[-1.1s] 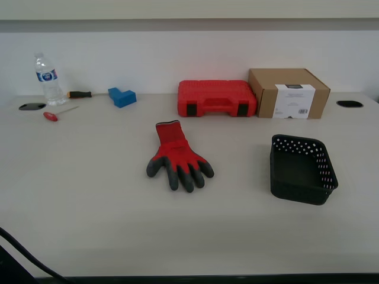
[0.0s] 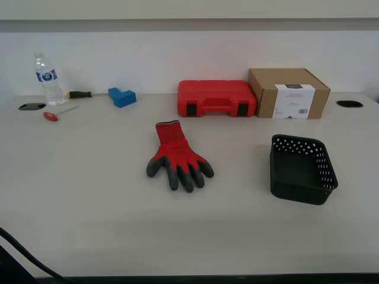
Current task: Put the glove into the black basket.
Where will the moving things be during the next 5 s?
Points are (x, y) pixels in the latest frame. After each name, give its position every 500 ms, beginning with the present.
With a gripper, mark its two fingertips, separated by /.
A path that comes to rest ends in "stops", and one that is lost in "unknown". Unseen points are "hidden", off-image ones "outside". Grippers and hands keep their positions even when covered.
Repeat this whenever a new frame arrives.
red and black work glove: (179, 158) (179, 158) (179, 158) (179, 158) (179, 158) (179, 159) (179, 157) (179, 125) (221, 94) (277, 109) (285, 124)
robot's right gripper: outside (212, 40)/(212, 40) (158, 111)/(158, 111) (157, 141)/(168, 136) (178, 155)/(195, 145) (181, 171)/(198, 160) (188, 175)/(193, 172) (175, 143)/(175, 143) (214, 98)/(214, 97) (299, 126)/(300, 126) (302, 154)/(303, 154)

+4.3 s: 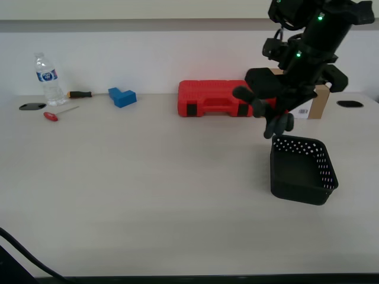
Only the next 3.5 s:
red and black work glove: (274, 102) (282, 117) (289, 133) (295, 146) (295, 148) stops
robot's right gripper: (273, 112)/(274, 112) (314, 139)/(315, 139) (299, 152)/(300, 152) (299, 154)/(309, 154) (290, 107)/(299, 108) stops

